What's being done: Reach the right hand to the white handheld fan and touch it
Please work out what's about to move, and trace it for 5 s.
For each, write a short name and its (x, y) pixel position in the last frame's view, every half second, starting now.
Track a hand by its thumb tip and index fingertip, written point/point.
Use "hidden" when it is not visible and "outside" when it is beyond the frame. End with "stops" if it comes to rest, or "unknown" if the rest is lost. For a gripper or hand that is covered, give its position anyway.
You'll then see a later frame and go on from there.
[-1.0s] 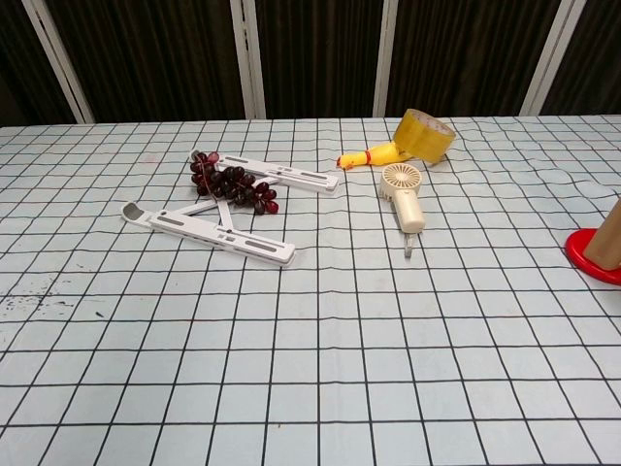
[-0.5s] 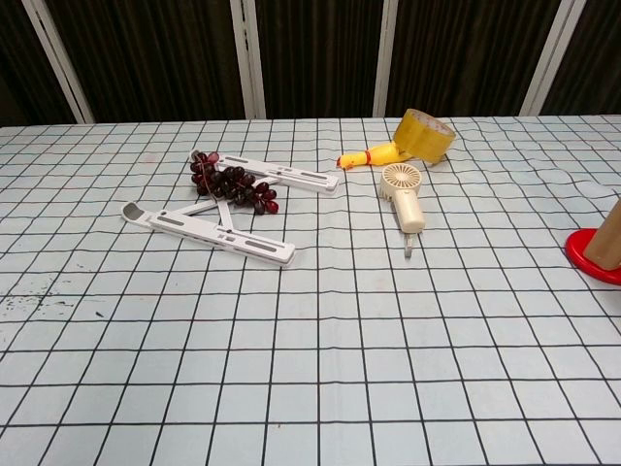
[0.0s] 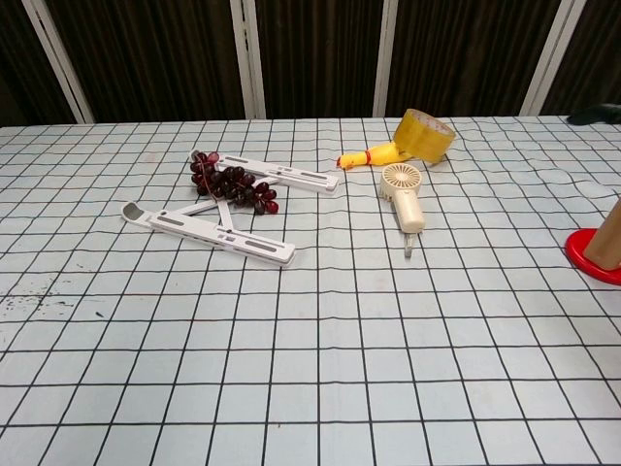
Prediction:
robot hand: (619, 184)/(568, 120) (483, 217)/(441, 171) (440, 217)/(408, 178) (430, 219)/(403, 184) (431, 222)/(405, 188) (427, 225)/(401, 189) (430, 220)/(405, 185) (433, 223)/(407, 188) (432, 230)/(407, 192) (435, 234)/(408, 195) (450, 198)/(421, 158)

